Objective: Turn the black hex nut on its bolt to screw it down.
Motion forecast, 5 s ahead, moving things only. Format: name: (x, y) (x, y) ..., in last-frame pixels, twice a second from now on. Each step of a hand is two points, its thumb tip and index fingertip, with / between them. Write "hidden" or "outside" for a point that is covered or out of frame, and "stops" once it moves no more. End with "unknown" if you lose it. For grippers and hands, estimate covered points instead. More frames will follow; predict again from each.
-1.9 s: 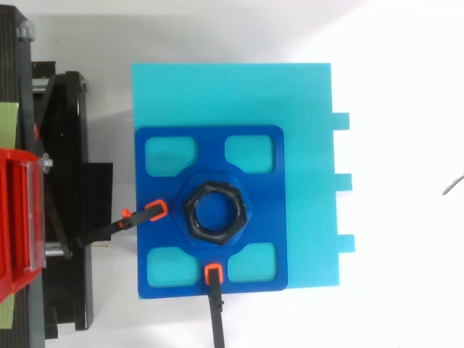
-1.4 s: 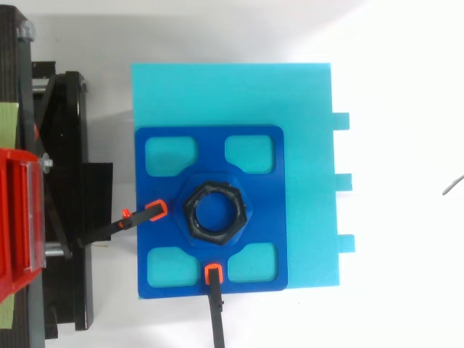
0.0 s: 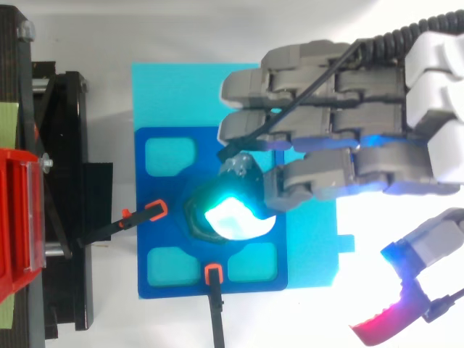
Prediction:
five-fingered robot hand: (355, 308)/(236, 225) (319, 347)/(210, 277) (280, 340)/(188, 283) (246, 341)/(167, 290) (234, 347)/(161, 289) (227, 345)/(163, 283) (216, 340)/(163, 277) (210, 338)/(168, 274) (211, 327)/(172, 265) (215, 308)/(174, 246) (224, 261)/(181, 199)

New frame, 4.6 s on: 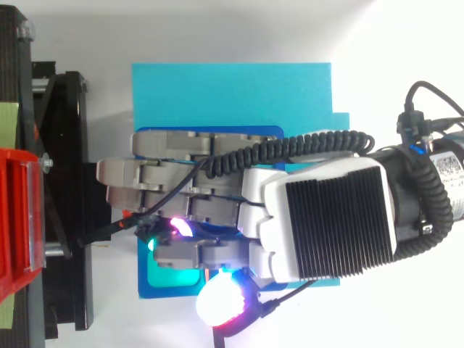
five-fingered robot hand: (216, 304)/(175, 241) (226, 251)/(182, 189) (246, 228)/(181, 147) (231, 283)/(161, 197) (228, 336)/(165, 252) (231, 345)/(180, 268) (232, 336)/(185, 262) (233, 317)/(183, 242) (235, 294)/(183, 219) (243, 258)/(191, 181) (234, 289)/(176, 213)

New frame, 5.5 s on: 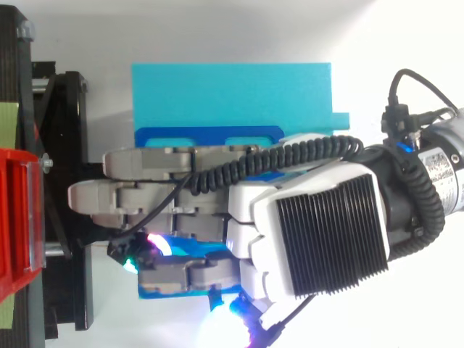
five-fingered robot hand: (221, 336)/(155, 262) (225, 346)/(171, 278) (225, 347)/(176, 275) (229, 341)/(180, 265) (237, 313)/(181, 241) (247, 270)/(189, 199) (248, 270)/(186, 198) (236, 308)/(170, 238) (221, 345)/(157, 285) (217, 343)/(158, 293) (220, 330)/(163, 273)

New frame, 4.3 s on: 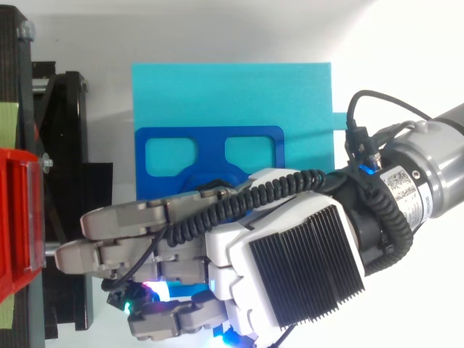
five-fingered robot hand: (216, 347)/(156, 302) (219, 335)/(161, 281) (222, 322)/(166, 261) (225, 310)/(172, 241) (224, 290)/(172, 227) (223, 281)/(170, 218) (222, 288)/(166, 224) (222, 310)/(164, 244) (225, 331)/(167, 263) (229, 322)/(171, 253) (234, 299)/(175, 231)

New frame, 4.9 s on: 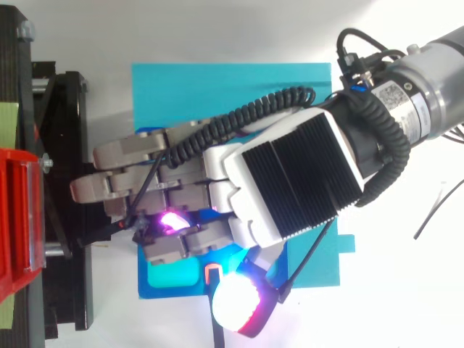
five-fingered robot hand: (233, 304)/(175, 235) (238, 280)/(178, 214) (244, 255)/(181, 193) (247, 256)/(180, 193) (242, 292)/(173, 225) (237, 326)/(171, 259) (238, 333)/(177, 271) (238, 328)/(178, 265) (238, 314)/(178, 250) (241, 296)/(179, 236) (247, 276)/(181, 221)

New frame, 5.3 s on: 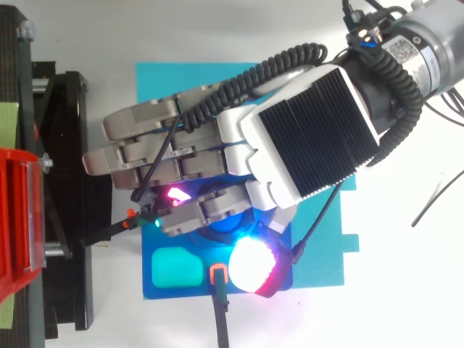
five-fingered robot hand: (249, 267)/(182, 212) (257, 242)/(191, 188) (247, 262)/(178, 202) (238, 287)/(167, 222) (232, 331)/(167, 266) (232, 343)/(171, 282) (236, 333)/(174, 273) (239, 318)/(179, 258) (242, 306)/(181, 247) (243, 292)/(180, 235) (245, 279)/(180, 224)

